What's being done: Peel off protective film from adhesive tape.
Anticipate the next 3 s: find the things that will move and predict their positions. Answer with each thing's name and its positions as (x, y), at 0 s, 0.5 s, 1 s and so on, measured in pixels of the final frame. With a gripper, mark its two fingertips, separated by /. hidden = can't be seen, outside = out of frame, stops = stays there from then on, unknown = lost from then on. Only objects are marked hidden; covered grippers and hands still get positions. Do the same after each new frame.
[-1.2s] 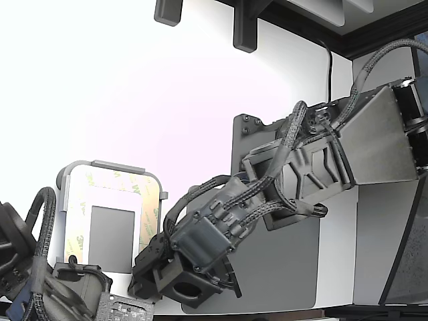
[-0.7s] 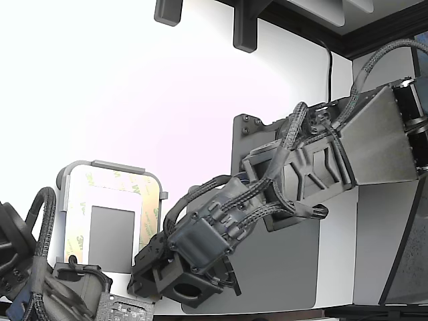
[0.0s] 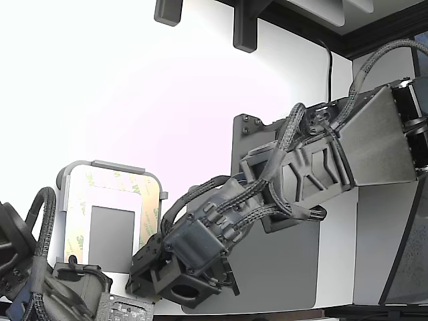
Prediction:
right gripper: (127, 290)/(132, 294) (128, 291)/(133, 295) (129, 290)/(134, 294) (130, 286)/(134, 290) (131, 255)/(136, 261) (175, 213)/(186, 224) (189, 76)/(187, 114)

